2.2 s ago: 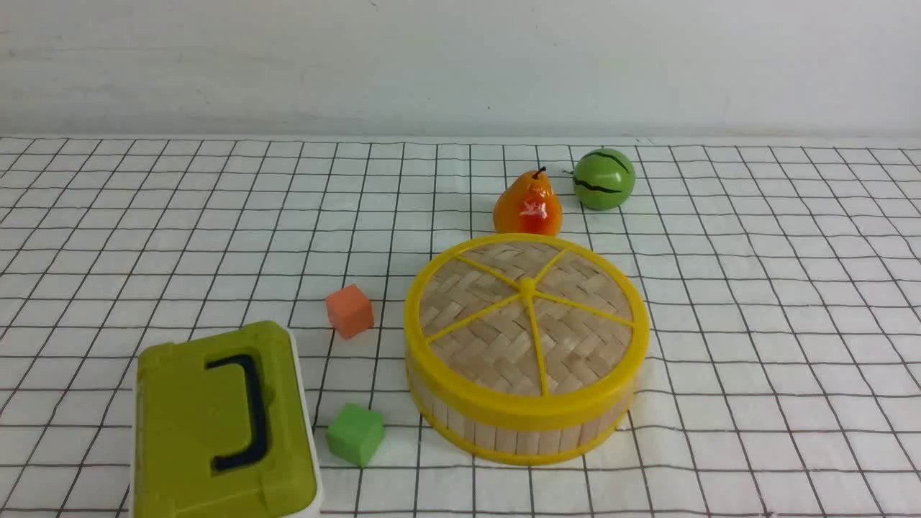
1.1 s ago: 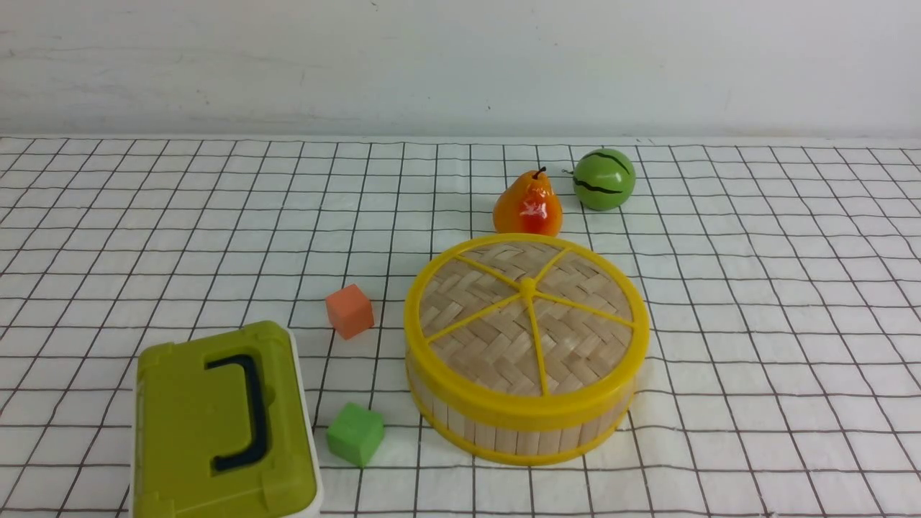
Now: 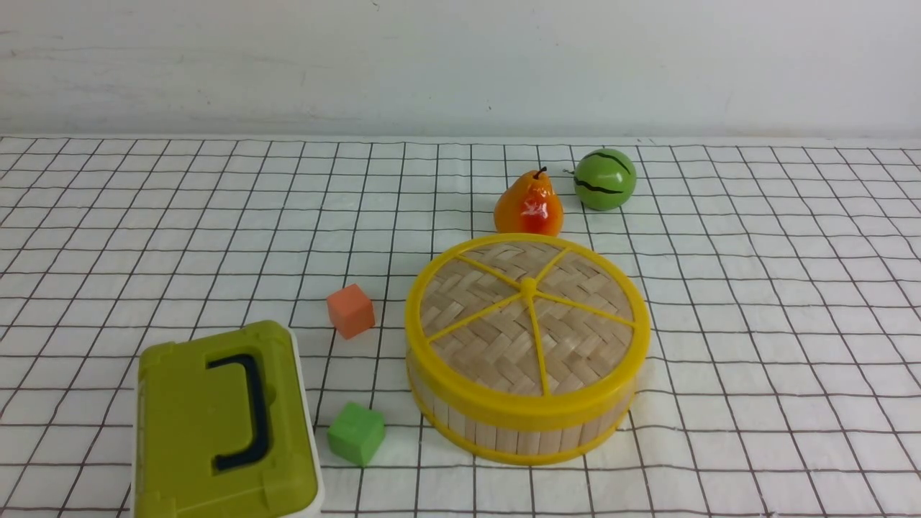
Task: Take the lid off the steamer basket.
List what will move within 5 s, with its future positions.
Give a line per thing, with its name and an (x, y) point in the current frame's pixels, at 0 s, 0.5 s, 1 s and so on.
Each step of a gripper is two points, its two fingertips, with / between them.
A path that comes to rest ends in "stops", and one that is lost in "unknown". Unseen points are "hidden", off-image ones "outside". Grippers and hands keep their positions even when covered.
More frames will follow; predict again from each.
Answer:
woven bamboo steamer lid with yellow rim: (527, 328) (527, 328) (527, 328) (527, 328) (527, 328) (527, 328) (539, 306) (638, 227) (833, 285) (794, 343) (777, 368)
robot's right gripper: outside outside outside (808, 286)/(809, 286) (579, 264)/(587, 256) (503, 286)/(537, 265) (519, 282)/(529, 275) (633, 129)/(646, 122) (846, 240)/(862, 237) (786, 308)/(798, 306) (764, 320)/(795, 317)

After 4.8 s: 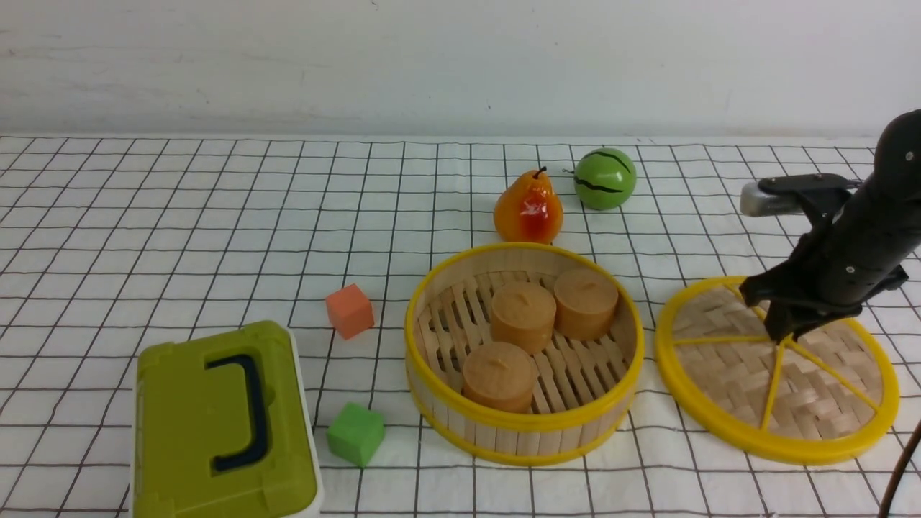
robot's right gripper: (772, 332)/(789, 329) (827, 216)/(865, 213) outside outside outside outside outside stops

